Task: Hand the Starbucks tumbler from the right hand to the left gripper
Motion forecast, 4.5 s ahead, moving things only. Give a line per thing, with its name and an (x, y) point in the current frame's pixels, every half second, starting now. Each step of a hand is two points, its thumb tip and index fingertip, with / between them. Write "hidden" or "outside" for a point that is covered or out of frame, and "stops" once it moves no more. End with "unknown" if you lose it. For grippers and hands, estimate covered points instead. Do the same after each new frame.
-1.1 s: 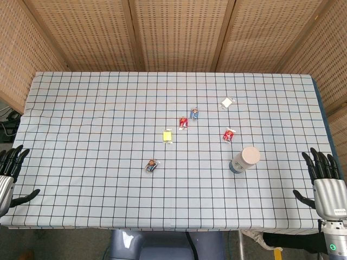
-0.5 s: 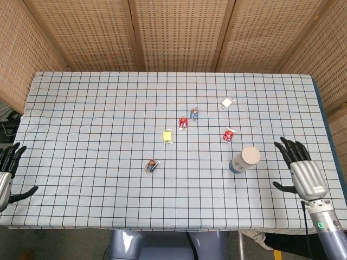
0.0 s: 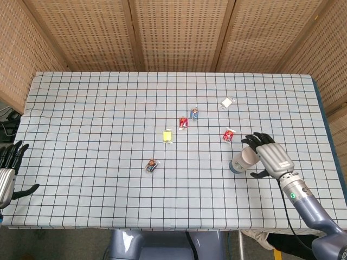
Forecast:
pink and blue Starbucks tumbler: (244, 160) (243, 160) (239, 161) (206, 156) (166, 154) (148, 156) (147, 156) (150, 155) (151, 155) (146, 153)
left robot hand: (38, 185)/(28, 145) (39, 185)/(29, 144) (40, 184)/(30, 144) (58, 175)/(50, 133) (96, 166)/(94, 124) (138, 172)/(139, 133) (153, 172)/(154, 143) (155, 169)/(157, 147) (159, 167)/(159, 148) (156, 163)/(153, 147)
right robot hand: (251, 174)/(241, 141) (250, 171)/(242, 145) (243, 170)/(239, 149) (211, 165)/(204, 144) (171, 164)/(162, 143) (152, 167)/(141, 146) (151, 167)/(141, 145) (154, 167)/(144, 145) (160, 166)/(145, 132) (206, 150)/(194, 106)

